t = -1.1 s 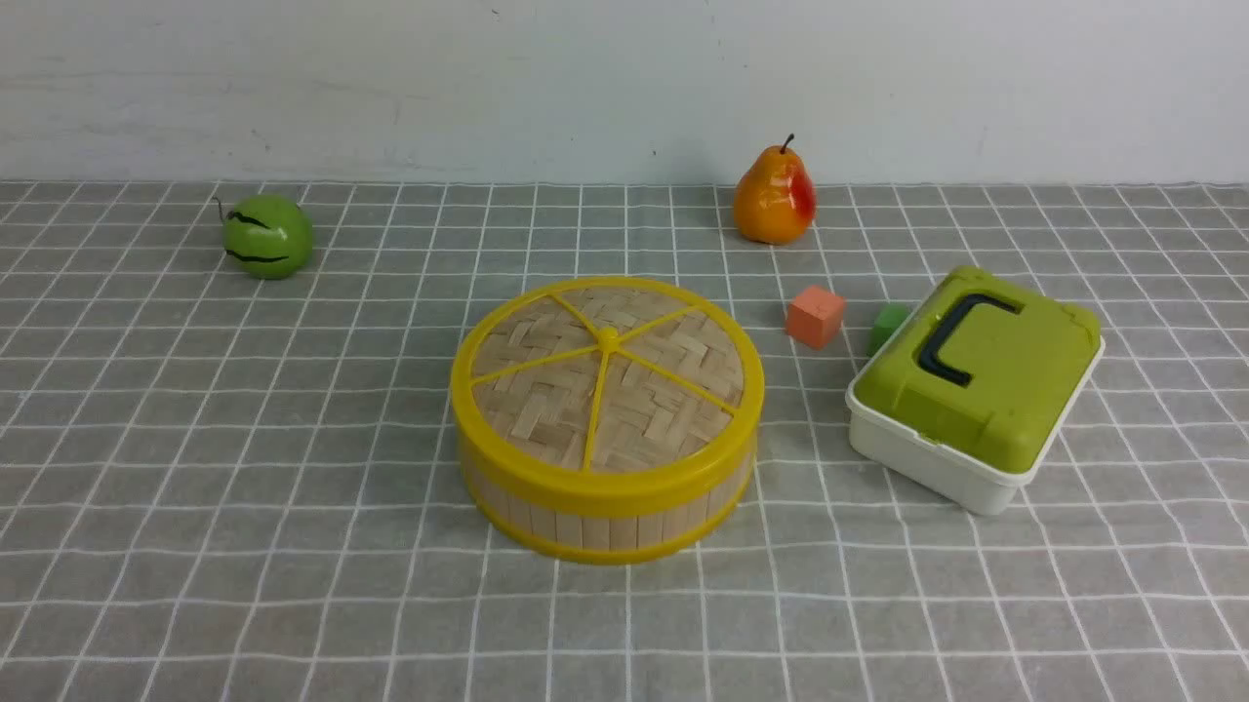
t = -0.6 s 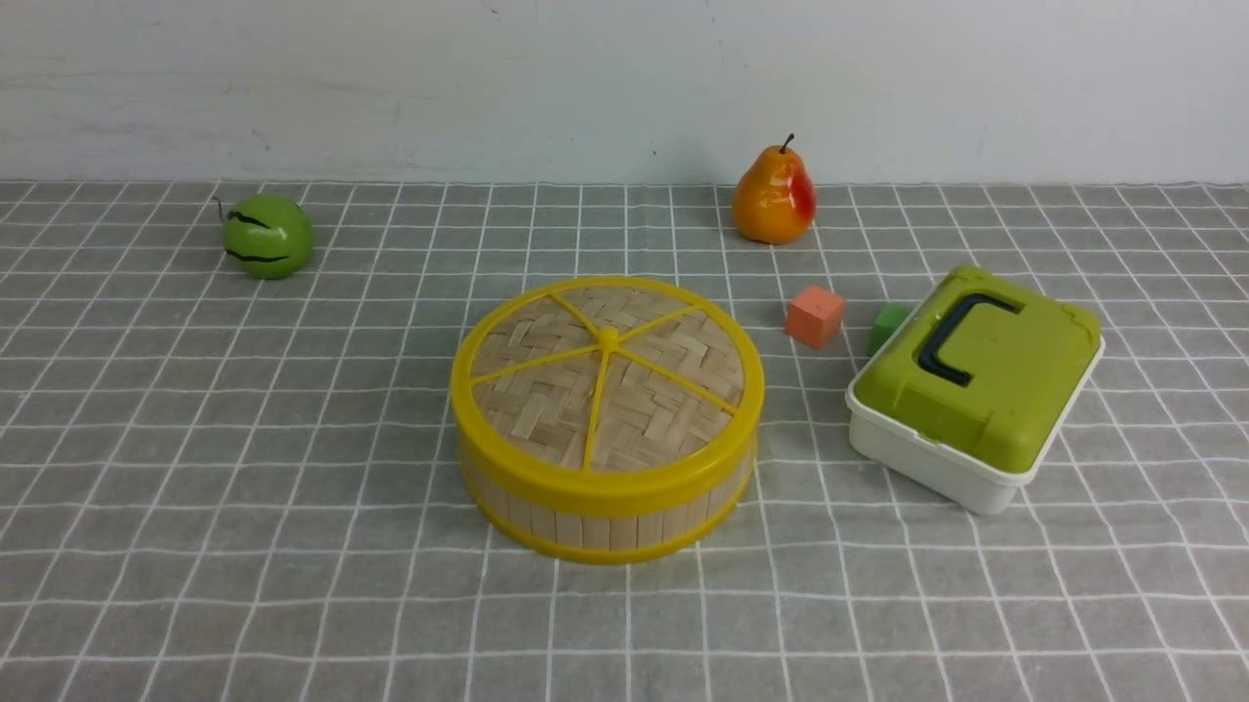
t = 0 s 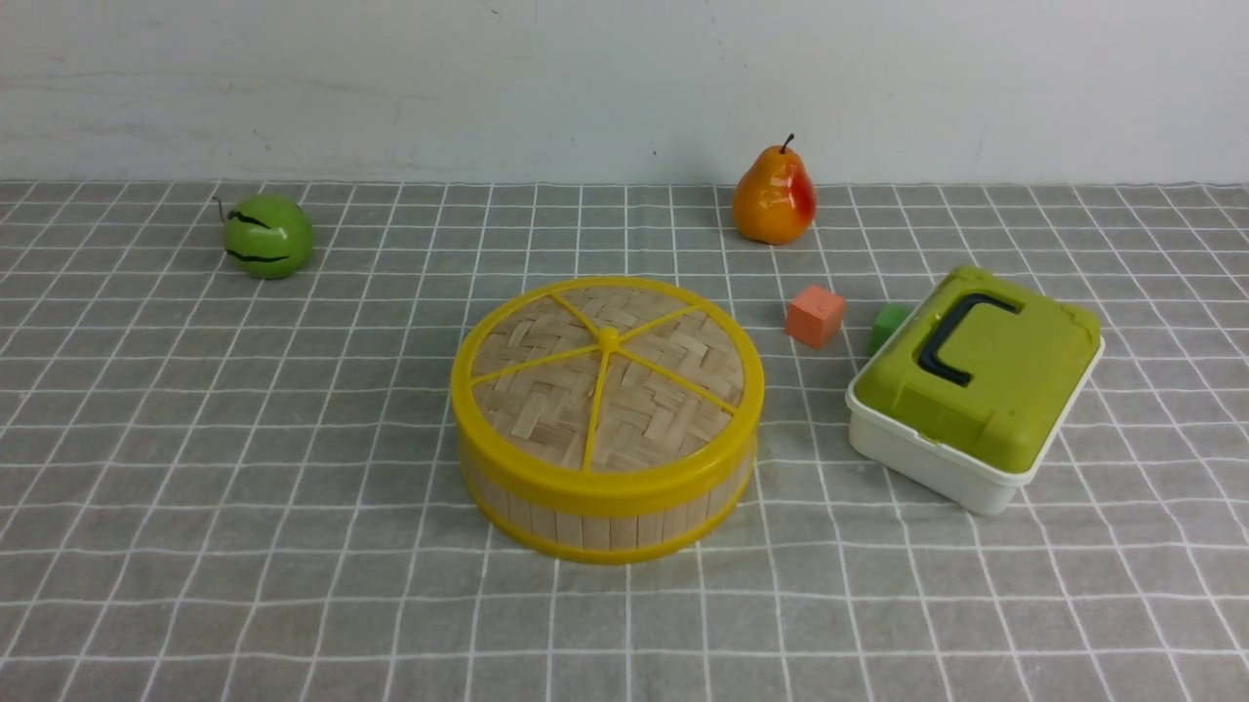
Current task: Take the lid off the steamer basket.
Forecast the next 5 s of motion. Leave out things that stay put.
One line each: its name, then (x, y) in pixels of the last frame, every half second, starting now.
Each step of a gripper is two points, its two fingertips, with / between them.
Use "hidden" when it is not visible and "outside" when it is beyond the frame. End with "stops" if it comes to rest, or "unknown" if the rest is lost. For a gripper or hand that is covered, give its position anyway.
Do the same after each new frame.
yellow-rimmed woven steamer lid: (607, 388) (607, 388) (607, 388) (607, 388) (607, 388) (607, 388) (607, 388) (607, 388) (607, 388) (472, 299) (176, 163)
robot's left gripper: outside outside/(18, 675) outside outside (389, 81)/(389, 81) (606, 227)/(652, 236) (602, 307)/(658, 326) (591, 325)/(643, 342) (611, 341)/(627, 345) (578, 64)/(598, 68) (148, 51)/(172, 51)

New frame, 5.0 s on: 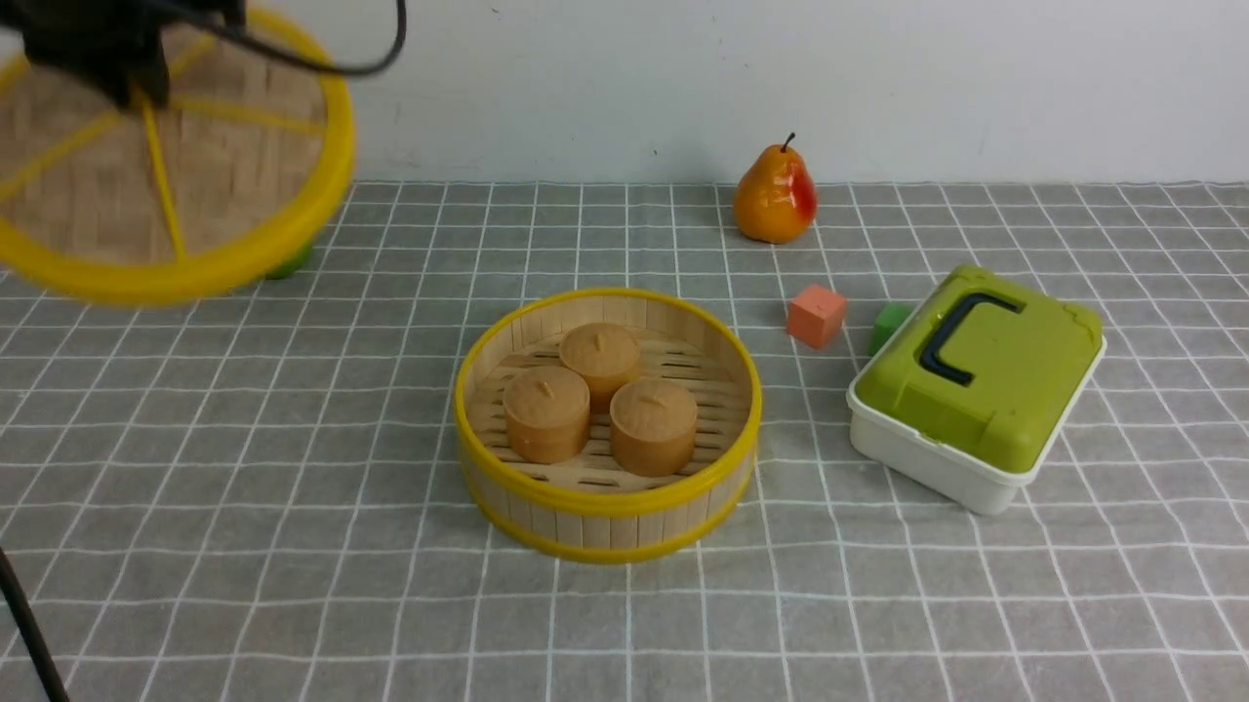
yellow-rimmed woven steamer lid: (156, 154) (269, 395) (299, 414) stops
robot's left gripper: (159, 105)/(182, 105) (285, 378)/(302, 375) (271, 327)/(326, 316) outside outside (6, 583)/(6, 583) outside outside stops

